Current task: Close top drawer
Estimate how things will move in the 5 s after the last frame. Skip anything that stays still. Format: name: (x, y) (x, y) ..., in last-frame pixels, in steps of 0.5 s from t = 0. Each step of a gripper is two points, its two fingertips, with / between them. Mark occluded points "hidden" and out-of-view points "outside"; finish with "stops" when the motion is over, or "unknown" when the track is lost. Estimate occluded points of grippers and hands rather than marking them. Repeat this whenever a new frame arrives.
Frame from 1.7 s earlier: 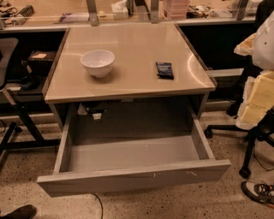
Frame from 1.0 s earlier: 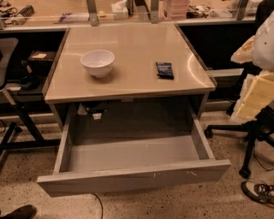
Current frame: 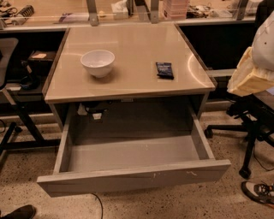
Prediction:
grey wooden drawer: (133, 146) (133, 146) (133, 146) (133, 146) (133, 146) (133, 146) (133, 146) (133, 145) (133, 142) stops
robot gripper with yellow padded fingers: (229, 86)/(230, 92) (230, 121)/(232, 127) (227, 153)/(228, 159) (223, 175)/(224, 182) (213, 182)/(214, 189) (201, 186)/(202, 192) (194, 184)/(195, 190) (187, 177)/(188, 183) (181, 169)/(182, 174) (181, 169)/(182, 174) (182, 166)/(181, 179)

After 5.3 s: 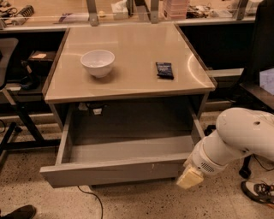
grey wooden drawer: (133, 140) (132, 130) (131, 129) (131, 129) (131, 129) (131, 129) (131, 127) (131, 126) (131, 124) (131, 124) (130, 120)
robot gripper with yellow padded fingers: (184, 163)/(180, 185) (191, 146)/(179, 199) (188, 152)/(180, 192) (183, 160)/(180, 180) (179, 163)/(180, 168) (174, 150)/(176, 154) (171, 142)/(172, 146) (169, 141)/(170, 146) (167, 140)/(168, 145) (170, 137)/(168, 150) (174, 129)/(166, 160)

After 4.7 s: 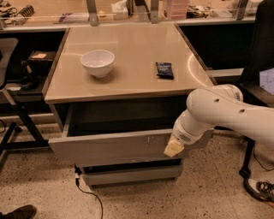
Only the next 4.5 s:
grey wooden drawer: (131, 124) (130, 117) (130, 115) stops
robot gripper with yellow padded fingers: (171, 135)/(167, 154) (175, 125)/(166, 162) (174, 128)/(166, 159) (171, 134)/(167, 150) (167, 136)/(167, 140) (164, 131)/(165, 136) (161, 127)/(162, 131) (160, 124)/(161, 129) (161, 121)/(160, 133) (163, 118)/(159, 138)

